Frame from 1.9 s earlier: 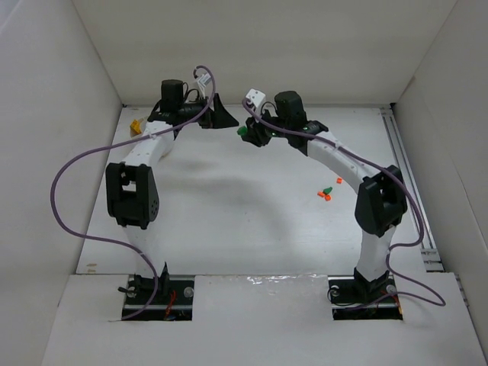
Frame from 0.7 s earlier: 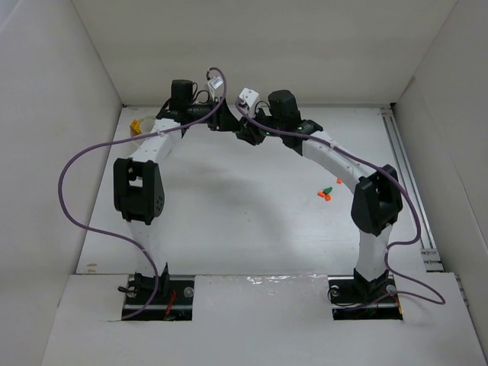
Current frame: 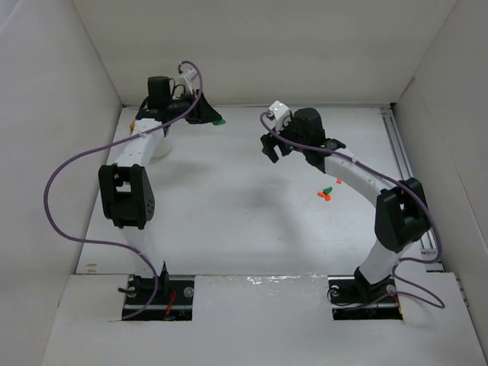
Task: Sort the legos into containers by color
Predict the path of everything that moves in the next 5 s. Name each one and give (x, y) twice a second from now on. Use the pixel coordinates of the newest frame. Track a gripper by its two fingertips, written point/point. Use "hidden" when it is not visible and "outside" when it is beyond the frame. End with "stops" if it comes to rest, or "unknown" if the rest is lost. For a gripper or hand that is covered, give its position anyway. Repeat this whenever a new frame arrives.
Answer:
green lego brick: (218, 121) hidden hidden (162, 122) (162, 123) (162, 124) hidden hidden hidden hidden hidden
robot's left gripper: (216, 116)/(221, 116) (170, 101)/(178, 102) (161, 112)/(170, 112) (160, 119)/(169, 119) (159, 118)/(167, 118) (158, 119)/(167, 119) (156, 120)/(170, 119) (173, 97)/(192, 99) (196, 106)/(212, 112) (198, 112)/(213, 117) (198, 112)/(213, 117)
robot's right gripper: (262, 149)/(278, 134) (278, 141)/(295, 128) (282, 142)/(299, 129) (282, 142)/(299, 130) (280, 142)/(297, 129) (279, 141)/(296, 129) (279, 142)/(296, 129) (328, 157)/(340, 151) (352, 190)/(354, 181) (338, 186)/(336, 177) (337, 188)/(334, 181)

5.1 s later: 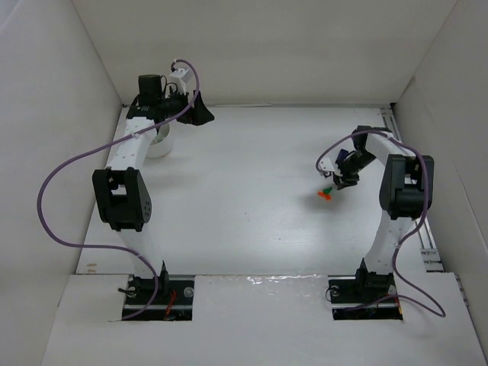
green lego piece: (328, 190) (328, 190) (328, 190) (328, 190) (328, 190) (312, 166) (274, 133) (248, 120) (244, 121) stops
robot's left gripper: (198, 112)/(213, 117) (198, 112)/(214, 117) (198, 111)/(214, 116) (198, 111)/(214, 115) (199, 113)/(214, 117) (200, 111)/(214, 115) (218, 122)/(227, 120) (231, 116)/(238, 115) (236, 114)/(242, 114) (240, 117)/(244, 117) (240, 116)/(244, 116)
robot's right gripper: (338, 190)/(334, 183) (337, 191)/(332, 183) (334, 191)/(328, 183) (333, 192)/(327, 185) (329, 193)/(325, 189) (323, 186)/(322, 184) (265, 133)/(266, 130) (250, 123)/(251, 121) (244, 126)/(245, 124) stops

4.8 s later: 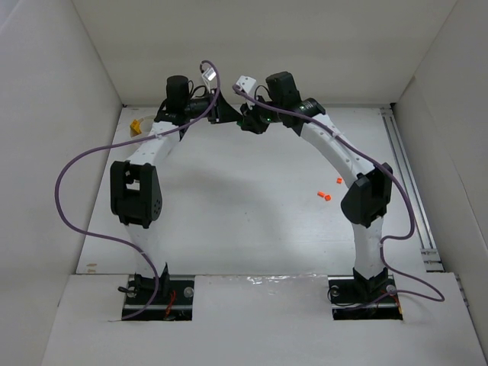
green lego piece: (240, 122) hidden hidden (178, 108) hidden hidden (162, 135) hidden hidden hidden hidden
robot's left gripper: (241, 116)/(243, 116) (239, 116)/(243, 116) (240, 118)/(242, 118) (209, 106)/(212, 106) (162, 120)/(166, 120) (158, 123)/(162, 122) (155, 125)/(167, 123) (188, 110)/(204, 113) (187, 112)/(203, 114) (189, 117)/(205, 118) (189, 117)/(205, 118)
robot's right gripper: (242, 127)/(243, 125) (242, 124)/(244, 122) (241, 127)/(246, 120) (270, 147)/(281, 132) (292, 142)/(306, 132) (295, 140)/(309, 132) (304, 138)/(318, 131) (338, 180)/(347, 171) (343, 165)/(357, 158) (339, 168)/(351, 162) (346, 165)/(346, 165)

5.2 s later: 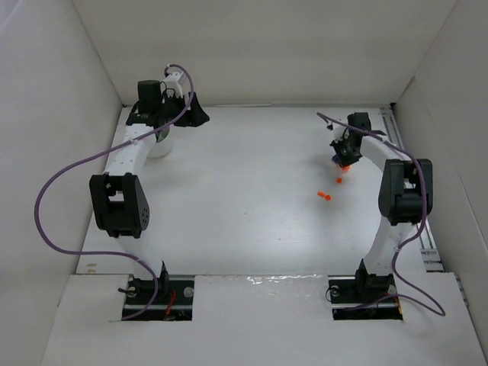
round orange lego piece: (345, 165) (303, 155) (275, 152) (270, 161) (267, 163) (265, 163) (263, 162) (261, 161) (233, 150) (180, 135) (153, 134)
robot's left gripper: (193, 116)/(208, 117) (220, 134)/(224, 137) (245, 136)/(247, 154) (259, 142)/(257, 161) (263, 154)/(259, 167) (266, 156)/(262, 170) (267, 161)/(264, 168) (265, 160)/(263, 165) (241, 153)/(241, 158) (170, 137)/(172, 142) (141, 134)/(143, 139)
robot's right gripper: (341, 165)/(341, 165) (305, 137)/(305, 137) (281, 154)/(281, 154) (273, 164)/(273, 164) (271, 167)/(271, 167) (270, 166)/(270, 166) (268, 166)/(268, 166) (272, 176)/(265, 158) (287, 153)/(290, 136) (288, 149)/(293, 133) (286, 148)/(292, 133)

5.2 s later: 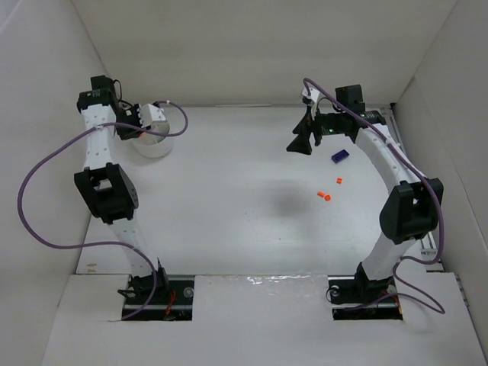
round orange lego piece: (142, 134) (147, 139) (151, 141) (154, 142) hidden hidden hidden (151, 120) hidden hidden hidden
round white divided container: (151, 136) (151, 136) (151, 136) (151, 136) (151, 129) (151, 120) stops
small square orange lego: (328, 197) (328, 197) (328, 197) (328, 197) (328, 197) (328, 197) (328, 197) (328, 197) (328, 197) (328, 197) (348, 221)
robot's left gripper: (138, 131)/(139, 136) (143, 136)/(143, 141) (147, 138)/(147, 143) (150, 141)/(150, 145) (155, 139)/(155, 144) (154, 129)/(156, 143) (156, 124)/(158, 132) (136, 75)/(153, 89) (196, 114)/(216, 126) (200, 123)/(219, 134) (199, 121)/(218, 133)
robot's right gripper: (286, 148)/(292, 133) (284, 149)/(290, 133) (284, 148)/(290, 133) (284, 149)/(290, 134) (283, 150)/(290, 135) (283, 150)/(290, 135) (283, 150)/(290, 135) (289, 144)/(302, 132) (334, 180)/(340, 175) (323, 194)/(327, 189) (321, 197)/(324, 193)

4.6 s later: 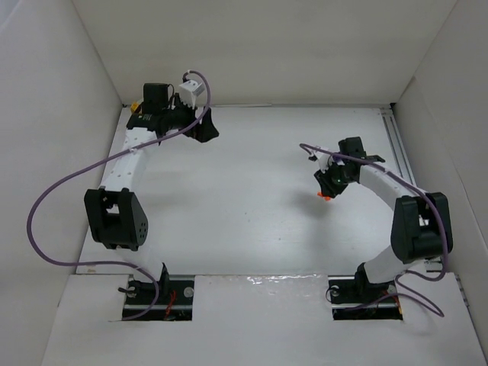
small oblong orange lego: (321, 194) (318, 194) (318, 194) (318, 194) (317, 193) (305, 184) (265, 154) (245, 147) (244, 144) stops
small square orange lego: (328, 197) (350, 224) stops
robot's left gripper: (199, 122)/(219, 133) (199, 121)/(218, 134) (200, 123)/(218, 135) (200, 123)/(218, 135) (200, 124)/(218, 137) (200, 133)/(217, 141) (220, 144)/(229, 143) (234, 136)/(240, 136) (238, 137)/(244, 137) (241, 136)/(245, 137) (244, 137)/(245, 137)
robot's right gripper: (322, 194)/(326, 190) (321, 197)/(324, 192) (320, 196)/(325, 189) (320, 196)/(322, 188) (318, 195)/(318, 193) (309, 184)/(309, 184) (260, 151)/(260, 150) (244, 150)/(245, 149) (245, 147)/(245, 147) (244, 142)/(244, 142) (244, 141)/(245, 141)

